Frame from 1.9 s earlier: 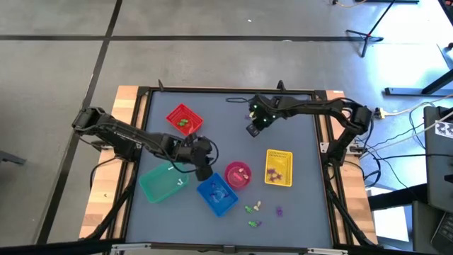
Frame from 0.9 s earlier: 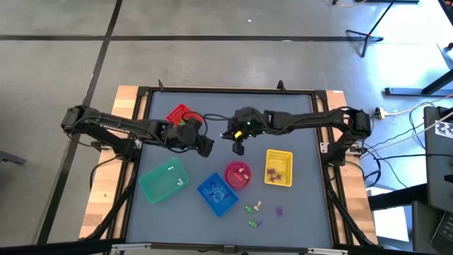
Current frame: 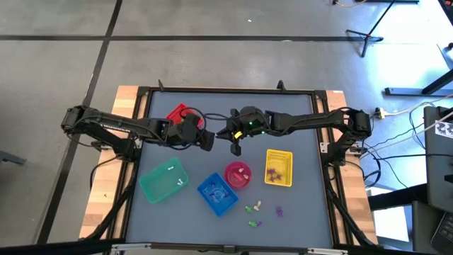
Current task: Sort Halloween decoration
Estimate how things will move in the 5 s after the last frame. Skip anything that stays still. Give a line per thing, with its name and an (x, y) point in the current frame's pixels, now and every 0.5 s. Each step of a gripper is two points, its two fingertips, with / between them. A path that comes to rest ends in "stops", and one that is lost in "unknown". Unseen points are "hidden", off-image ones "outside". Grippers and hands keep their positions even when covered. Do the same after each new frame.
small white bone: (216, 135) hidden hidden hidden hidden hidden hidden hidden hidden (208, 148) (186, 166)
robot's left gripper: (211, 133)/(214, 134) (211, 132)/(215, 134) (213, 132)/(217, 134) (216, 134)/(219, 136) (217, 135)/(217, 135) (217, 135)/(217, 135) (217, 137)/(218, 138) (216, 134)/(220, 137) (215, 133)/(219, 135) (192, 134)/(195, 137) (181, 126)/(182, 129)
robot's right gripper: (216, 136)/(216, 135) (214, 135)/(214, 133) (214, 135)/(214, 133) (215, 135)/(215, 134) (215, 135)/(215, 134) (215, 135)/(215, 134) (216, 138)/(216, 137) (216, 139)/(216, 138) (216, 137)/(216, 136) (211, 146)/(211, 145) (184, 168)/(184, 167)

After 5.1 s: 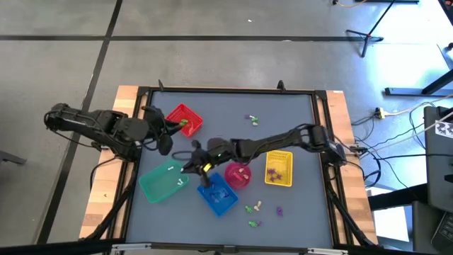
robot's left gripper: (180, 124)/(182, 127) (180, 124)/(182, 127) (180, 124)/(182, 127) (180, 125)/(182, 128) (180, 130)/(182, 133) (191, 140)/(193, 143) (195, 147)/(195, 150) stops
robot's right gripper: (180, 172)/(180, 171) (175, 173)/(175, 170) (180, 176)/(179, 168) (205, 145)/(204, 137) (234, 119)/(234, 111) (240, 112)/(241, 105) (247, 118)/(248, 111) (246, 119)/(247, 112) (246, 119)/(247, 115) stops

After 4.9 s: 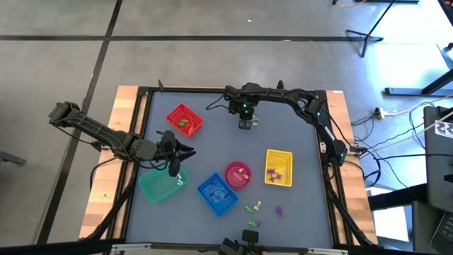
robot's right gripper: (247, 118)/(247, 117) (247, 117)/(247, 117) (247, 117)/(247, 117) (248, 123)/(248, 123) (250, 146)/(250, 146) (259, 165)/(259, 165) (280, 171)/(280, 171) (276, 174)/(276, 174) (277, 182)/(276, 172) (268, 199)/(267, 188) (260, 209)/(255, 199)

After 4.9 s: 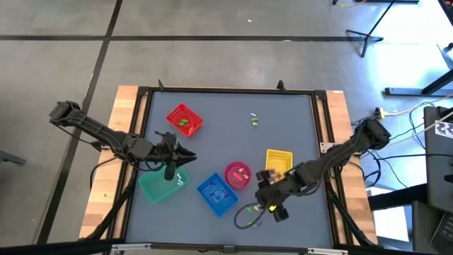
robot's right gripper: (260, 208)/(255, 197) (260, 209)/(255, 199) (261, 208)/(255, 199) (260, 206)/(257, 202) (259, 205)/(257, 202) (250, 197)/(248, 194) (239, 175)/(238, 172) (237, 175)/(235, 168) (244, 199)/(242, 190) (252, 214)/(250, 205) (260, 230)/(257, 221)

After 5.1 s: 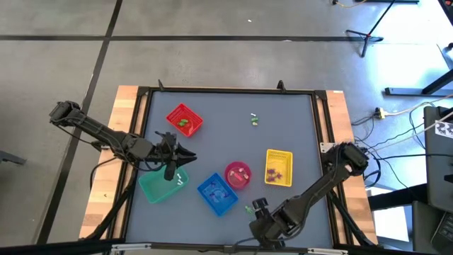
robot's right gripper: (260, 231)/(257, 222) (260, 230)/(257, 221) (260, 227)/(258, 218) (260, 228)/(257, 219) (260, 227)/(258, 222) (259, 226)/(259, 223) (260, 226)/(259, 223) (260, 224)/(259, 222) (260, 225)/(259, 222) (261, 225)/(260, 222) (248, 219)/(247, 216)

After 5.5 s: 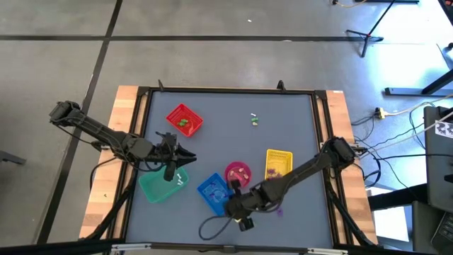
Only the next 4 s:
robot's left gripper: (196, 156)/(196, 159) (196, 156)/(196, 159) (196, 160)/(196, 163) (196, 181)/(194, 184) (197, 195)/(196, 198) stops
robot's right gripper: (227, 210)/(226, 207) (230, 216)/(229, 213) (242, 224)/(242, 221) (235, 222)/(234, 213) (233, 218)/(231, 209) (227, 215)/(226, 206) (230, 224)/(228, 214) (227, 219)/(226, 209) (225, 219)/(224, 209)

